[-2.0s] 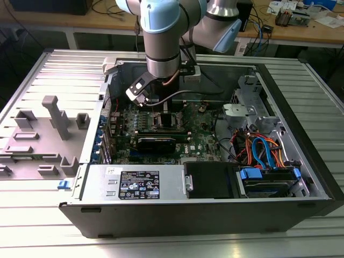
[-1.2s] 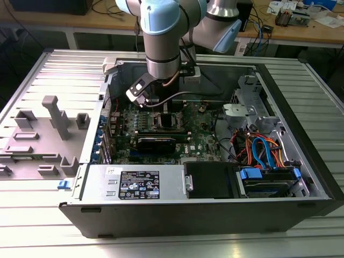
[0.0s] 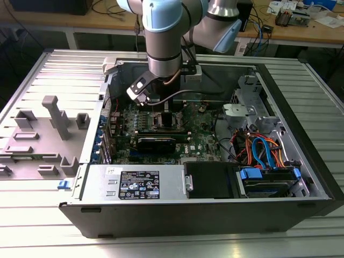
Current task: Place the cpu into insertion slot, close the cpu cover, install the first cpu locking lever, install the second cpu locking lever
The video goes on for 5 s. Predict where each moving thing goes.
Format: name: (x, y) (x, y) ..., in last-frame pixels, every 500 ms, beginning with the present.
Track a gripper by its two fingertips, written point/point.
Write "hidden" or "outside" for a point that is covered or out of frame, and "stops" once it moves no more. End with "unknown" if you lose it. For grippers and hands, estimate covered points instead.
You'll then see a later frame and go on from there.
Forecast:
gripper: (168, 128)/(167, 115) (168, 127)/(168, 115) (168, 127)/(168, 116) (168, 128)/(168, 115) (168, 126)/(168, 114) (169, 122)/(168, 112) (168, 117)/(168, 114) stops

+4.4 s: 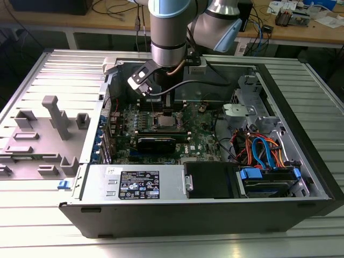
gripper: (168, 115)/(168, 115) (168, 115)/(168, 115) (168, 114)/(168, 114) (168, 112)/(168, 112) (168, 110)/(168, 110) (168, 108)/(168, 108) stops

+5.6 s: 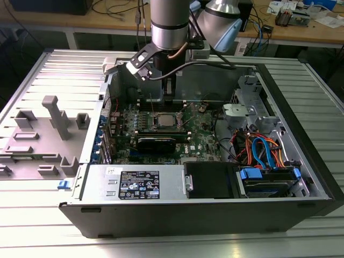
gripper: (168, 105)/(168, 105) (168, 103)/(168, 103) (175, 103)/(175, 103) (179, 103)/(179, 103) (182, 103)/(182, 103) (183, 103)/(183, 103) (185, 103)/(185, 103) (185, 103)/(185, 103) (186, 103)/(186, 103) (187, 103)/(187, 103) (189, 103)/(189, 103)

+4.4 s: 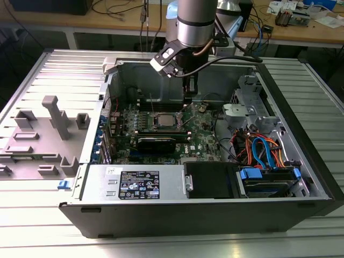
gripper: (187, 103)/(187, 103) (189, 103)/(189, 103) (190, 103)/(190, 103) (190, 103)/(190, 103) (191, 103)/(191, 103) (191, 103)/(191, 103) (191, 103)/(191, 103) (191, 103)/(191, 103) (194, 103)/(194, 103) (198, 104)/(198, 104) (202, 105)/(202, 105)

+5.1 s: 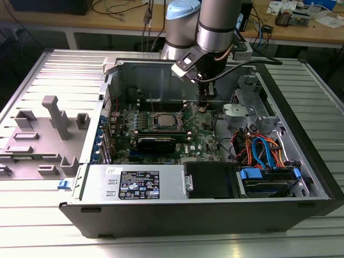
gripper: (202, 106)/(202, 106) (202, 106)/(202, 106) (202, 106)/(202, 106) (202, 107)/(202, 106) (202, 107)/(202, 107) (202, 107)/(202, 107) (202, 107)/(202, 107) (201, 109)/(201, 109) (200, 110)/(200, 110) (198, 110)/(198, 110) (196, 110)/(196, 110)

